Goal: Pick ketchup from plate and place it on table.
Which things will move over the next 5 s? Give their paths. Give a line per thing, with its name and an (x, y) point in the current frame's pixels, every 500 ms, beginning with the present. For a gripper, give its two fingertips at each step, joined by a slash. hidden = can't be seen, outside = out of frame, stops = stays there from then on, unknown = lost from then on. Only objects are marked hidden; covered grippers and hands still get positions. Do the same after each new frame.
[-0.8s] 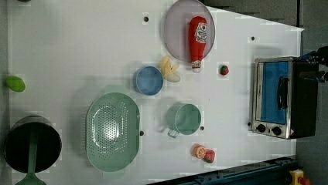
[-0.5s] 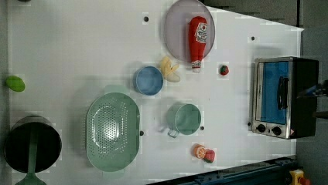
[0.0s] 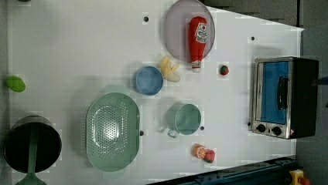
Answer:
red plush ketchup bottle: (197, 41) (197, 41) (197, 41) (197, 41) (197, 41) (196, 40) (198, 36) (217, 40) (248, 54) (279, 68) (269, 79)
black robot gripper: (312, 83)/(322, 97) (261, 75)/(275, 86) (218, 64)/(236, 72) (205, 49)/(223, 52) (192, 48)/(210, 51) (188, 45)/(201, 48) (189, 40)/(204, 43) (206, 45)/(222, 47) (235, 57)/(253, 60) (265, 69)/(284, 73) (258, 78)/(275, 82)

